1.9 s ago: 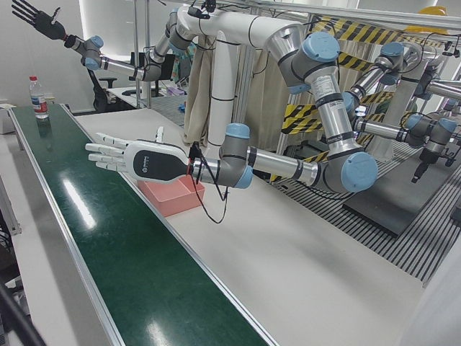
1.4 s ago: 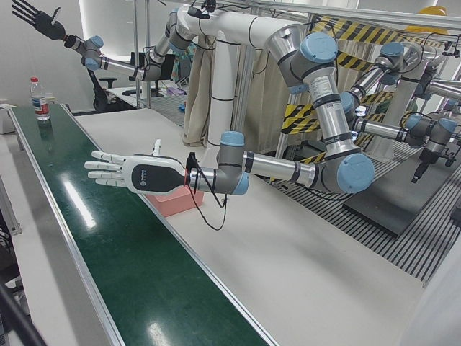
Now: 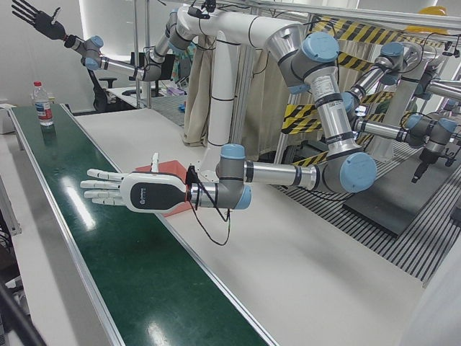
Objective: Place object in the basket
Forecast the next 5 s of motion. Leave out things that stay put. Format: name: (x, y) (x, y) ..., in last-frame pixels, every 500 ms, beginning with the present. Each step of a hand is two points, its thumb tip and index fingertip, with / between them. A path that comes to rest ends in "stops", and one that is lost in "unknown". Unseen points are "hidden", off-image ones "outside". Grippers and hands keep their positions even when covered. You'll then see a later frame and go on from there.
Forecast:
clear water bottle with red cap: (43, 105) (44, 107) (45, 109) (47, 111) (48, 112) (50, 115) (52, 117) (53, 119) (55, 121) (57, 123) (58, 125)

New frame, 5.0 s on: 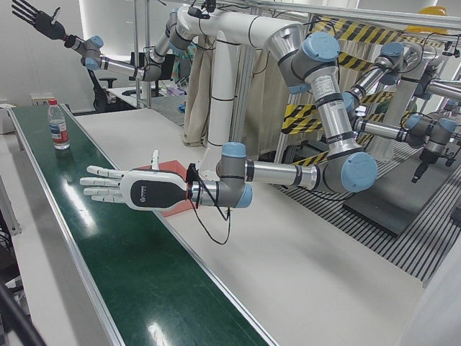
clear water bottle with red cap: (58, 125) (60, 128) (62, 131) (63, 133) (65, 136) (67, 138) (69, 141) (71, 144) (73, 148) (76, 151) (78, 154)
right robot hand, white: (156, 151)/(88, 169) (156, 151)/(88, 169) (156, 151)/(89, 169) (156, 151)/(89, 169) (156, 153)/(88, 171) (155, 156)/(88, 175) (154, 159)/(87, 179) (148, 159)/(81, 179) (140, 159)/(74, 177) (134, 158)/(67, 176) (130, 157)/(64, 175)

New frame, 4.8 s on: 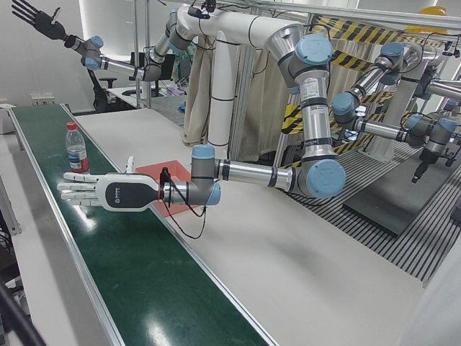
clear water bottle with red cap: (77, 152) (80, 156) (82, 159) (85, 163) (87, 167) (90, 171) (100, 165) (113, 155) (126, 145) (137, 147) (148, 154)
right robot hand, white: (131, 157)/(64, 175) (130, 157)/(64, 174) (128, 157)/(65, 173) (122, 155)/(58, 170) (115, 153)/(51, 167) (111, 153)/(48, 167) (117, 149)/(63, 161) (127, 144)/(85, 153) (137, 138)/(106, 145) (149, 135)/(120, 143) (162, 131)/(131, 142)

